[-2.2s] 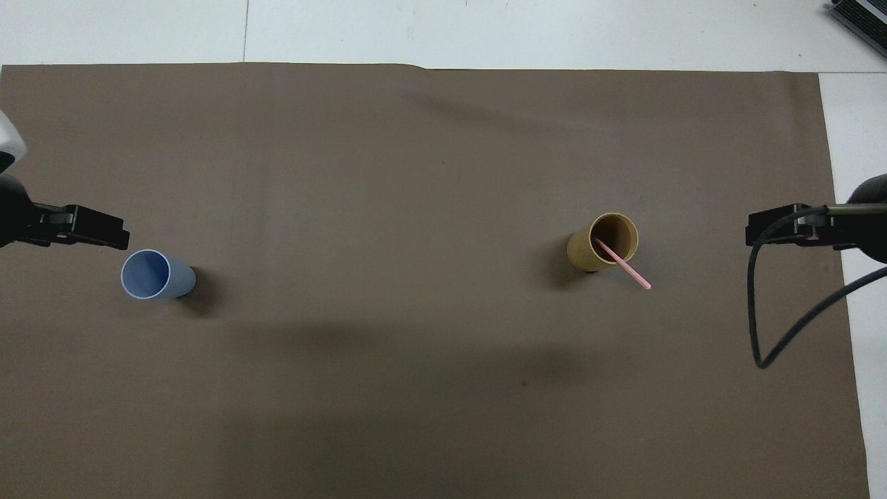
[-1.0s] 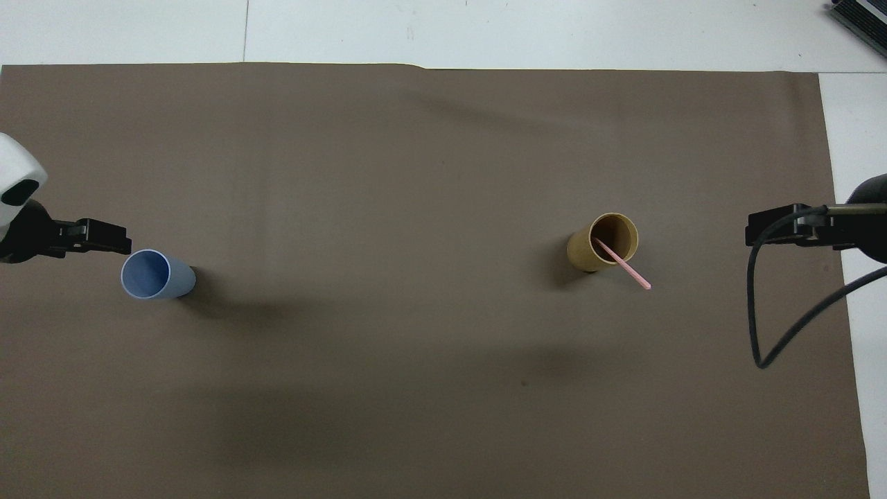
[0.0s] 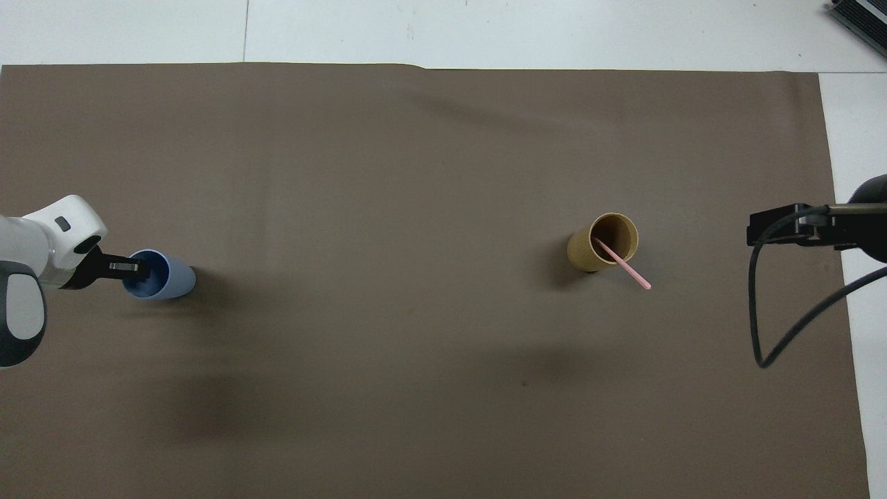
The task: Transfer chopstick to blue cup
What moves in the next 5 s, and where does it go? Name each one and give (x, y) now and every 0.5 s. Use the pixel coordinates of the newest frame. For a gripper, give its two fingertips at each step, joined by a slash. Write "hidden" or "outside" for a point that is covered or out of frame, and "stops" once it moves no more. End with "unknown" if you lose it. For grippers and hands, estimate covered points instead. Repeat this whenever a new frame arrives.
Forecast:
blue cup: (157, 276) (155, 270) (162, 263) (286, 266) (358, 276) stops
robot's left gripper: (148, 270)/(121, 269) (134, 268)/(131, 268) (174, 259)/(171, 259) (318, 276)/(316, 276) (335, 274)/(333, 274) (337, 274)/(334, 274) (343, 266)/(303, 272) (230, 251)/(164, 254) (128, 253)/(54, 251) stops
robot's right gripper: (836, 239)/(754, 235) (837, 239)/(755, 235) (837, 239)/(755, 235) (839, 239)/(757, 234) (829, 242)/(748, 238) (790, 241)/(713, 241) (754, 252)/(683, 253) (711, 274)/(648, 278) (680, 275)/(629, 281) (654, 276)/(628, 279) (644, 278)/(638, 279)

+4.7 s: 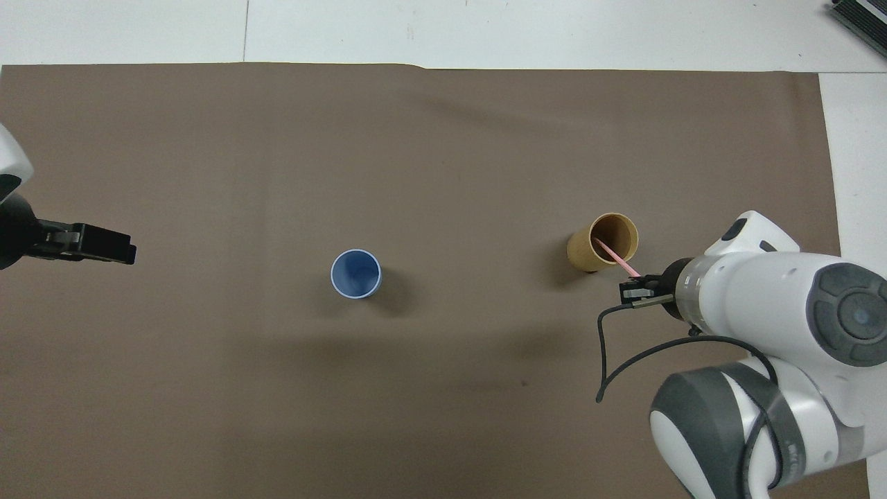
pink chopstick: (621, 262) (623, 260) (624, 257) (637, 239) (649, 246) (612, 271) (534, 299) hidden hidden hidden hidden
robot's left gripper: (128, 253)/(53, 250) (130, 254)/(55, 250) (127, 264)/(52, 260) (121, 270)/(45, 263) (117, 267)/(40, 260) (117, 268)/(40, 260) (116, 267)/(41, 261) (112, 263)/(35, 257) (102, 263)/(25, 257) stops
robot's right gripper: (651, 276)/(631, 279) (644, 278)/(638, 279) (649, 269)/(643, 269) (678, 260)/(671, 261) (702, 271)/(694, 271) (632, 301)/(624, 300) (509, 329)/(502, 326) (372, 309)/(366, 305) (338, 302)/(332, 297) (334, 301)/(328, 296) (335, 291)/(330, 286)

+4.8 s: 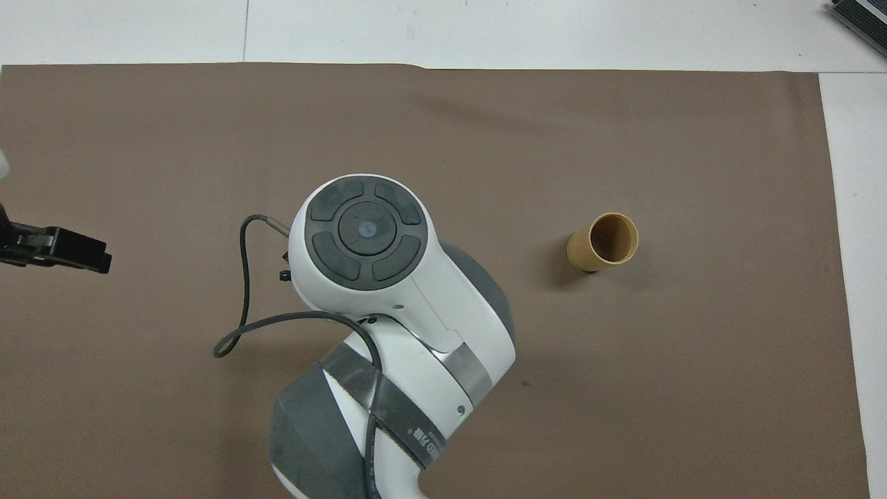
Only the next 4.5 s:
robot's right gripper: (336, 293)/(330, 289) (348, 288)/(343, 284) (356, 292)/(336, 275) (383, 291)/(335, 251) (483, 264)/(421, 224) (681, 241)/(607, 223) (783, 212)/(703, 206) (810, 220)/(726, 219) (811, 218)/(727, 220) (807, 225)/(724, 225)

